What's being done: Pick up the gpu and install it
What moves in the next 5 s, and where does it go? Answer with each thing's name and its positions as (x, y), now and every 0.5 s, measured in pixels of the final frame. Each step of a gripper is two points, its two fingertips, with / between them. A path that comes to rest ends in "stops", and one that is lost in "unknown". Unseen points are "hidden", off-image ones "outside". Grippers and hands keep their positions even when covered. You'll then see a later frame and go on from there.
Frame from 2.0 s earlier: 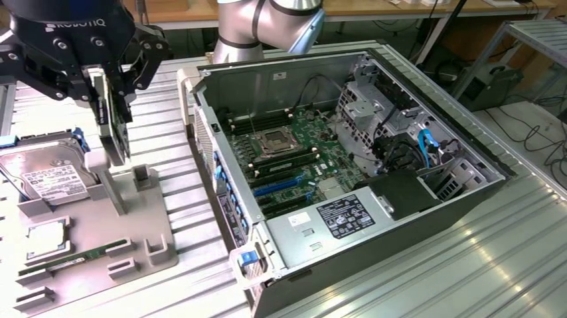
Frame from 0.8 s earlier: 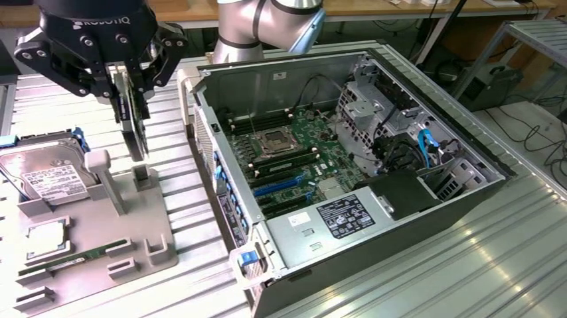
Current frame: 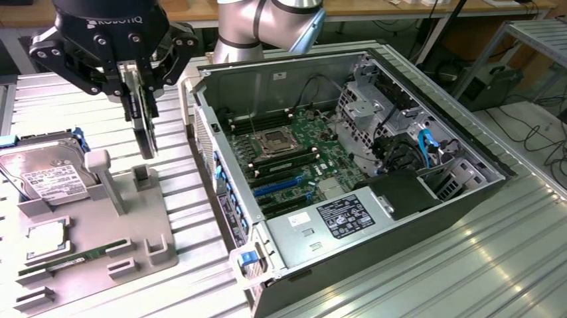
graphics card with fan: (140, 110) (145, 109) (150, 108) (156, 107) (162, 106) (167, 106) (172, 104) (177, 104) (182, 103) (187, 103) (191, 102)
gripper: (152, 113)/(134, 116) (157, 112)/(140, 115) (161, 112)/(144, 114) (166, 111)/(149, 113) (171, 110)/(155, 113) (176, 109)/(160, 112) (179, 109)/(163, 111) (184, 108)/(168, 110) (189, 107)/(173, 110) (193, 106)/(177, 109) (197, 106)/(181, 108)

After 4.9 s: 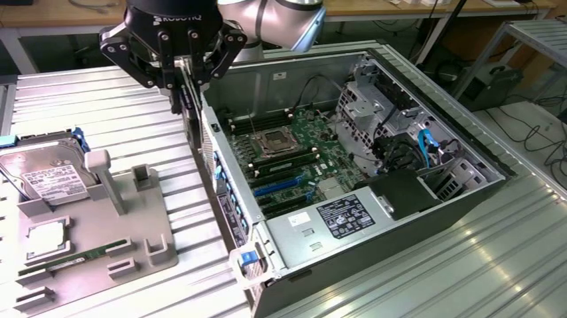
graphics card with fan: (190, 102) (196, 101) (201, 100) (206, 100) (213, 98) (220, 97) (225, 96) (231, 95) (235, 94) (240, 93) (245, 92)
gripper: (196, 106)/(181, 108) (200, 105)/(185, 108) (205, 104)/(190, 107) (211, 103)/(196, 106) (216, 102)/(202, 105) (222, 101)/(208, 104) (227, 101)/(213, 103) (232, 100)/(218, 102) (237, 99)/(223, 101) (241, 98)/(227, 100) (245, 98)/(231, 100)

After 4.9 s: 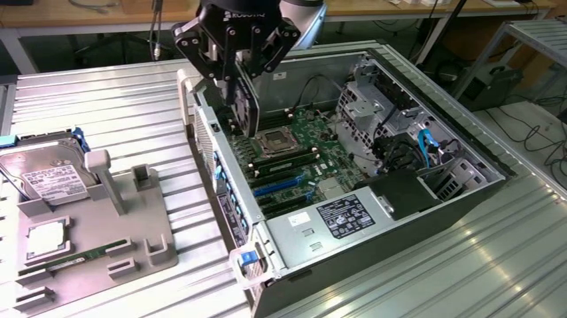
graphics card with fan: (245, 92) (249, 91) (253, 90) (257, 89) (263, 88) (269, 86) (275, 85) (280, 84) (292, 82) (303, 80) (313, 77)
gripper: (244, 98)/(230, 100) (249, 97)/(235, 99) (253, 96)/(239, 98) (257, 96)/(243, 98) (262, 95)/(249, 97) (268, 94)/(255, 96) (275, 93)/(262, 95) (281, 92)/(269, 94) (289, 91)/(277, 93) (301, 89)/(289, 91) (312, 87)/(300, 89)

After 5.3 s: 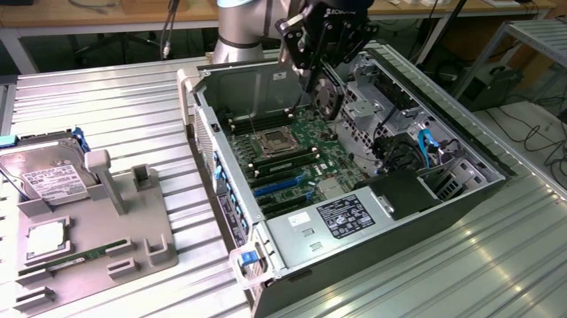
graphics card with fan: (319, 76) (323, 75) (327, 74) (332, 73) stops
gripper: (319, 86)/(308, 88) (329, 84)/(318, 86) (335, 83)/(325, 85) stops

